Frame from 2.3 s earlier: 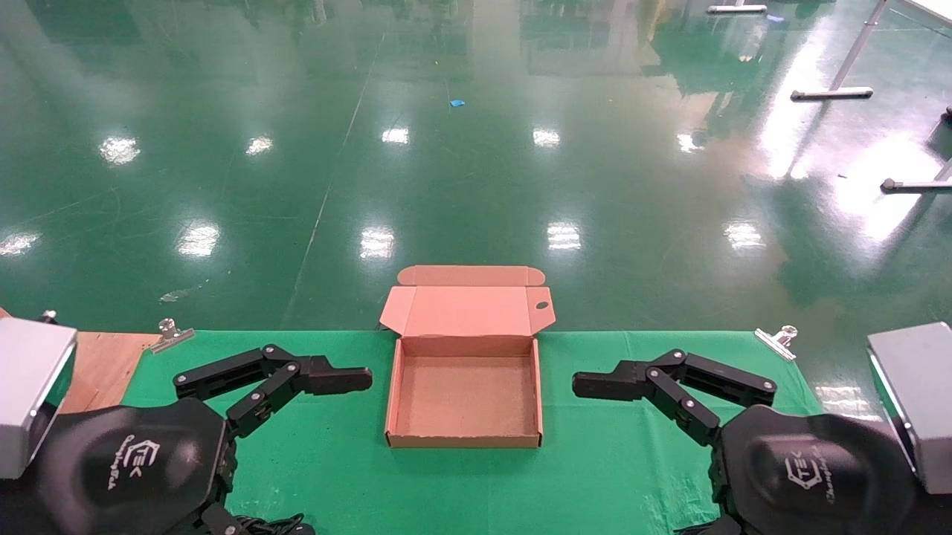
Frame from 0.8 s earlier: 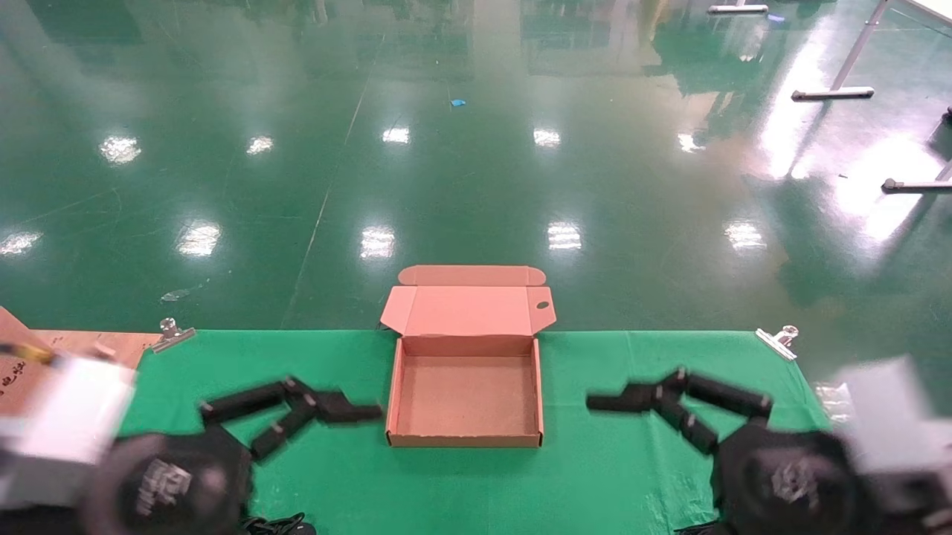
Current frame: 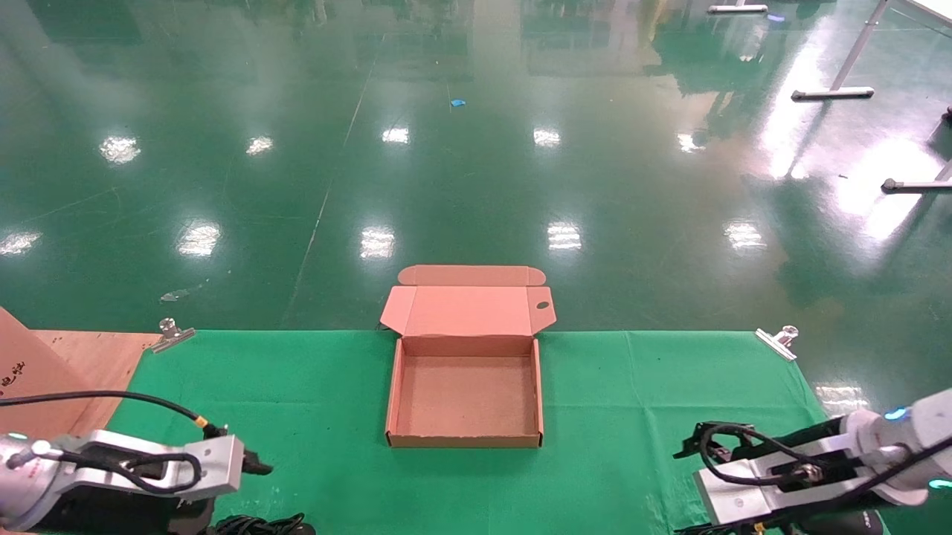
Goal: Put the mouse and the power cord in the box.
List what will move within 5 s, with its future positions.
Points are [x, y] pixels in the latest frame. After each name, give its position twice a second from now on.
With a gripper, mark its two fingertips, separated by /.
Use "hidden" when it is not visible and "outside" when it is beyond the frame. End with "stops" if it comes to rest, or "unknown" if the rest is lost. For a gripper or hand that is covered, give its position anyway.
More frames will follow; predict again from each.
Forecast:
black bundled power cord: [256, 529] [256, 529] [256, 529] [256, 529] [256, 529] [257, 527] [272, 468] [300, 380] [362, 309] [410, 323] [440, 348]
black wired mouse: [711, 532] [711, 532] [711, 532] [710, 532] [709, 532] [709, 532] [697, 483] [669, 408] [614, 343] [613, 313] [627, 327]
robot's left gripper: outside/[275, 485] outside/[253, 508] outside/[249, 506] outside/[243, 507] outside/[242, 522] outside/[240, 529] [247, 487]/[250, 475] [289, 374]/[293, 362] [349, 298]/[352, 285] [393, 303]/[396, 291] [453, 308]/[453, 298]
robot's right gripper: outside/[682, 480] outside/[700, 493] outside/[713, 503] outside/[715, 508] outside/[712, 518] outside/[716, 527] [704, 478]/[701, 472] [651, 370]/[648, 364] [596, 294]/[594, 289] [607, 286]/[605, 280] [637, 322]/[635, 317]

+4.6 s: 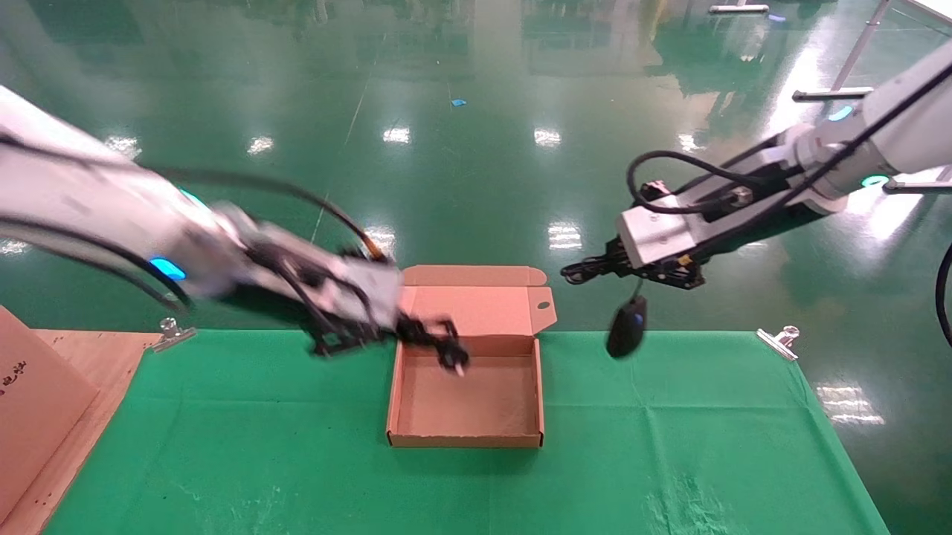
black bundled power cord: [418, 337] [445, 351] [472, 365] [485, 378] [472, 399] stops
black wired mouse: [620, 312] [628, 331] [636, 350] [631, 362] [578, 348] [506, 359] [488, 380] stops
robot's left gripper: [407, 307]/[410, 294] [458, 315]/[458, 305] [475, 366]/[475, 356] [478, 372]/[478, 358] [463, 365]/[456, 334] [388, 369]/[375, 315] [348, 369]/[331, 311] [347, 368]/[329, 310] [349, 367]/[331, 309] [363, 361]/[342, 300] [371, 364]/[349, 296]
robot's right gripper: [614, 290]/[611, 285] [640, 327]/[638, 321] [644, 332]/[642, 327] [630, 333]/[628, 328] [567, 322]/[565, 317] [495, 315]/[493, 310] [476, 354]/[474, 350] [476, 378]/[474, 372] [481, 382]/[474, 366] [474, 427]/[467, 385] [462, 464]/[469, 398]

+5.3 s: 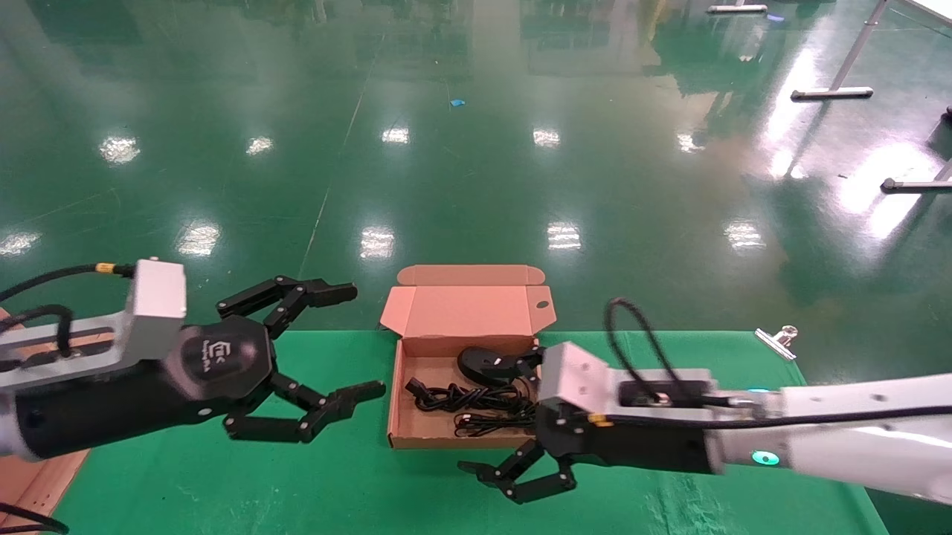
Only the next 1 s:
robot's left gripper: [371, 379]/[351, 302] [363, 448]/[353, 343] outside/[357, 402]
robot's right gripper: [467, 471]/[481, 396] [508, 489]/[523, 394] outside/[585, 426]

